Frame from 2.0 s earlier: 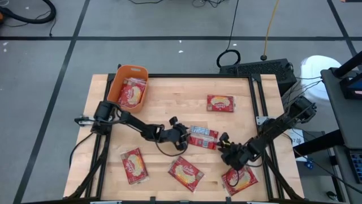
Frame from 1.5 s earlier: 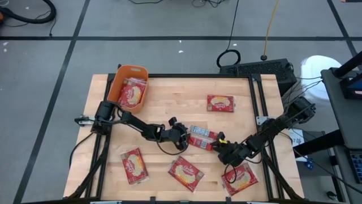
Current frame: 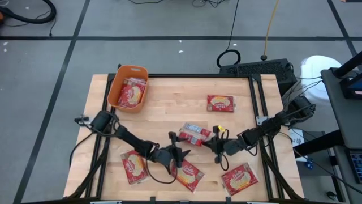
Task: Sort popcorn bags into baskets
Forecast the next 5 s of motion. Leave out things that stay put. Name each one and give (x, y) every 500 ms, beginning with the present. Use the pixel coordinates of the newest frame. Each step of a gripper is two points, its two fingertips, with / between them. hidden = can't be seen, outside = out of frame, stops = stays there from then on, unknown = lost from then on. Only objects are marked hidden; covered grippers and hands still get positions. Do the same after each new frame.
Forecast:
red popcorn bag: (194, 135) (194, 134) (193, 134) (192, 133) (193, 135) (197, 141) (198, 145) (197, 146) (197, 142) stops
robot's left gripper: (189, 139)/(191, 150) (190, 132)/(191, 137) (191, 135)/(191, 137) (191, 132)/(191, 132) (189, 138)/(190, 139) (191, 143)/(191, 144) (192, 145)/(192, 147) (191, 141)/(192, 150) (186, 137)/(188, 145) (189, 138)/(190, 145) (190, 141)/(190, 143)
robot's right gripper: (201, 143)/(201, 143) (199, 142)/(199, 142) (199, 138)/(199, 135) (206, 136)/(207, 130) (204, 141)/(204, 133) (201, 149)/(200, 141) (199, 147)/(199, 147) (198, 147)/(198, 147) (196, 143)/(196, 142) stops

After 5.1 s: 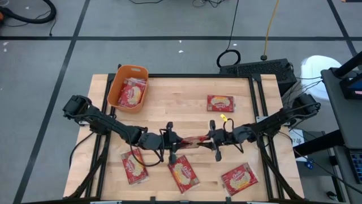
red popcorn bag: (195, 142) (176, 121) (157, 99) (143, 78) (140, 76) (136, 78) (132, 91) stops
robot's left gripper: (190, 141)/(190, 143) (181, 134)/(181, 136) (154, 96)/(155, 97) (143, 78)/(144, 79) (138, 77)/(139, 78) (133, 77)/(134, 77) (130, 85)/(132, 86) (130, 88)/(131, 88) (125, 88)/(128, 88) (120, 85)/(126, 88) (133, 78)/(138, 80)
robot's right gripper: (196, 143)/(196, 141) (204, 140)/(203, 130) (206, 141)/(205, 130) (205, 141)/(205, 131) (206, 141)/(206, 131) (209, 144)/(208, 134) (210, 146)/(208, 135) (210, 146)/(208, 135) (210, 146)/(208, 135) (210, 146)/(208, 135) (209, 142)/(208, 131)

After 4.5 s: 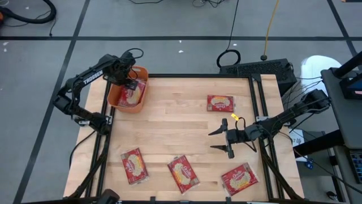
red popcorn bag: (221, 103) (221, 103) (221, 103) (221, 103) (221, 103) (219, 103) (212, 110) (200, 125) (195, 133) stops
robot's left gripper: (120, 85)/(126, 88) (133, 78)/(138, 80) (157, 97)/(160, 102) (169, 125)/(171, 129) (177, 134)/(179, 138) (177, 134)/(179, 139) (176, 134)/(178, 139) (174, 133)/(177, 137) (179, 135)/(182, 142) (194, 129)/(197, 138) (192, 139)/(193, 143)
robot's right gripper: (210, 146)/(208, 135) (209, 142)/(208, 131) (210, 127)/(213, 118) (215, 116)/(218, 107) (218, 114)/(219, 107) (217, 112)/(217, 109) (207, 117)/(207, 117) (195, 129)/(195, 129) (195, 133)/(195, 133) (195, 134)/(195, 134) (203, 135)/(203, 135)

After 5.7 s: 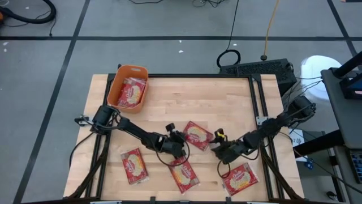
red popcorn bag: (197, 136) (197, 135) (197, 136) (196, 135) (191, 134) (191, 133) (196, 132) stops
robot's left gripper: (184, 134)/(186, 137) (184, 133)/(186, 136) (185, 133)/(186, 137) (185, 132)/(187, 135) (185, 130)/(187, 134) (183, 144)/(185, 149) (188, 142)/(189, 149) (188, 135)/(191, 146) (179, 134)/(182, 144) (187, 128)/(191, 140) (192, 129)/(195, 138)
robot's right gripper: (210, 149)/(209, 142) (202, 137)/(204, 130) (204, 137)/(206, 131) (203, 139)/(203, 138) (199, 137)/(199, 137) (198, 135)/(198, 135) (204, 137)/(204, 137) stops

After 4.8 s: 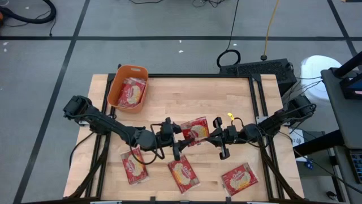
red popcorn bag: (195, 131) (195, 132) (195, 134) (184, 124) (170, 110) (156, 99) (145, 97) (131, 94) (130, 92) (131, 89) (132, 90)
robot's left gripper: (191, 128)/(195, 138) (193, 132)/(194, 136) (194, 135)/(194, 137) (185, 129)/(185, 130) (168, 110)/(168, 111) (154, 98)/(155, 99) (145, 98)/(145, 99) (128, 93)/(129, 94) (127, 93)/(128, 93) (131, 86)/(132, 86) (132, 84)/(133, 84)
robot's right gripper: (203, 137)/(203, 137) (203, 137)/(203, 137) (203, 138)/(203, 136) (204, 141)/(203, 131) (204, 142)/(203, 133) (202, 146)/(201, 137) stops

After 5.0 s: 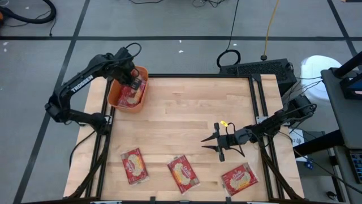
robot's left gripper: (132, 84)/(133, 84) (130, 87)/(130, 87) (125, 90)/(127, 91) (119, 88)/(125, 91) (123, 86)/(129, 89) (147, 94)/(151, 98) (163, 131)/(166, 137) (172, 146)/(174, 151) (178, 155)/(180, 162) (181, 160)/(182, 166) (179, 159)/(181, 165)
robot's right gripper: (201, 146)/(200, 142) (201, 146)/(200, 142) (201, 146)/(200, 142) (201, 146)/(200, 142) (201, 146)/(200, 142) (200, 143)/(200, 139) (194, 154)/(193, 147) (204, 178)/(202, 170) (200, 186)/(197, 178) (200, 190)/(197, 182) (196, 182)/(194, 174)

